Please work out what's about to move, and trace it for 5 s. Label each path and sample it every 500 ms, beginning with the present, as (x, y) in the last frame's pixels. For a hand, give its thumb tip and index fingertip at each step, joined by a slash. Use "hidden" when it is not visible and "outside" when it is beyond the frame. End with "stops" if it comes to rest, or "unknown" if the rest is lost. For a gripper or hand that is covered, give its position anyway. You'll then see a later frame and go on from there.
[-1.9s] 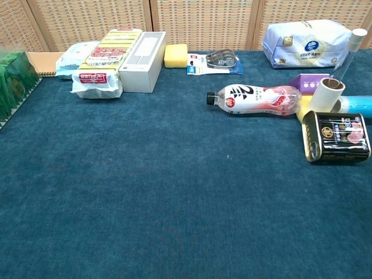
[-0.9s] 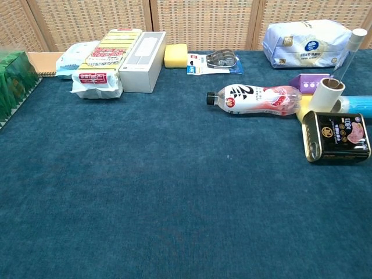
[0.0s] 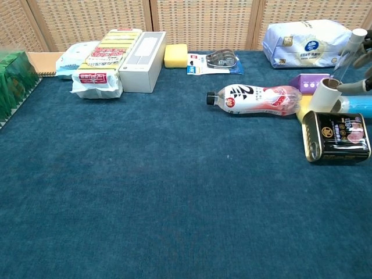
clear test tube with white cap: (341, 69) (341, 69) (342, 70) (346, 73) (345, 72) (337, 63) (330, 54) (322, 51) (318, 48) (332, 28) (355, 17)
five-fingered robot hand: (338, 88)/(340, 54) (331, 86)/(332, 59) (327, 86)/(329, 65) (325, 83)/(329, 66) (319, 75)/(325, 63) (304, 64)/(315, 54) (289, 51)/(304, 42) (276, 45)/(293, 35) (269, 26)/(289, 16) (271, 3)/(290, 1) outside

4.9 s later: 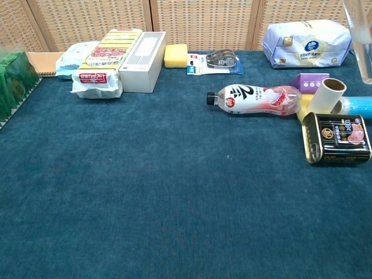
clear test tube with white cap: (355, 17) hidden hidden hidden hidden hidden (364, 24) (337, 27) (322, 23) (330, 18) (333, 26)
five-fingered robot hand: outside outside outside outside (345, 1)/(369, 0) (343, 15)/(367, 2) outside outside outside outside (297, 0)/(314, 0)

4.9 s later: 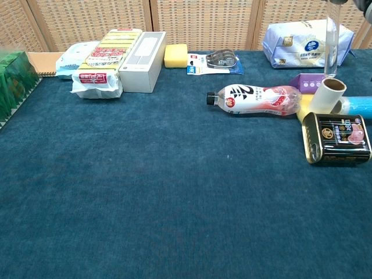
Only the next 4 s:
clear test tube with white cap: (333, 24) (334, 34) (332, 38) (332, 45) (336, 44) (334, 45) (345, 65) (336, 62) (336, 62)
five-fingered robot hand: (296, 0)/(314, 0) (297, 0)/(314, 0) (294, 2)/(312, 0) (292, 8)/(311, 0) (297, 6)/(315, 0) (305, 5)/(320, 0) (323, 0)/(336, 0) outside outside

